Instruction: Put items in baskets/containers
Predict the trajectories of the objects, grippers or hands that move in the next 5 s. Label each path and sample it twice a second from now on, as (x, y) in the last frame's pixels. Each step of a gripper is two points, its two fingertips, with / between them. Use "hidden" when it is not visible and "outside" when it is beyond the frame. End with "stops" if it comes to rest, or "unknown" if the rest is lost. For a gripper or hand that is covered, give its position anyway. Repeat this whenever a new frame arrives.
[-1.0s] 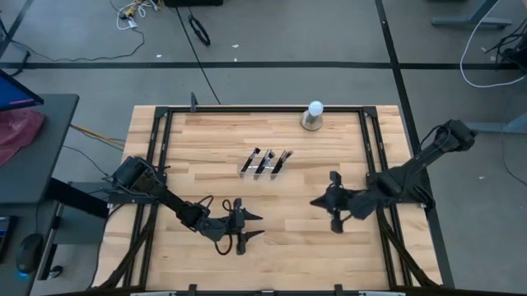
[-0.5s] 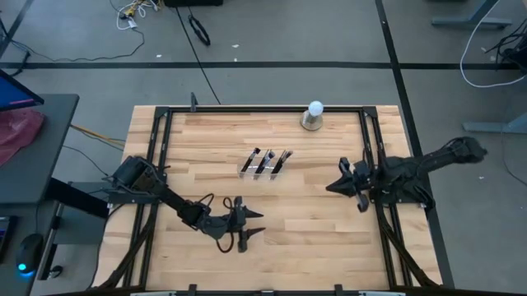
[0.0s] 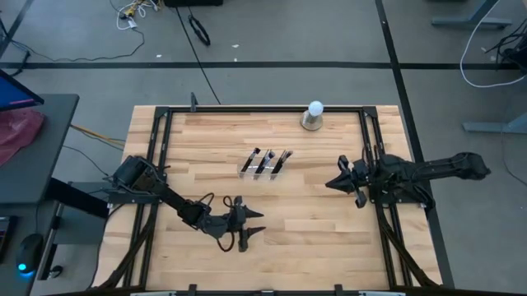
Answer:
robot's left gripper: (263, 215)/(266, 227) (257, 210)/(258, 220) (228, 190)/(228, 198) (217, 188)/(217, 188) (209, 181)/(209, 181) (203, 174)/(203, 174) stops
robot's right gripper: (326, 185)/(326, 185) (325, 182)/(325, 182) (324, 177)/(324, 177) (324, 177)/(324, 176) (330, 174)/(330, 173) stops

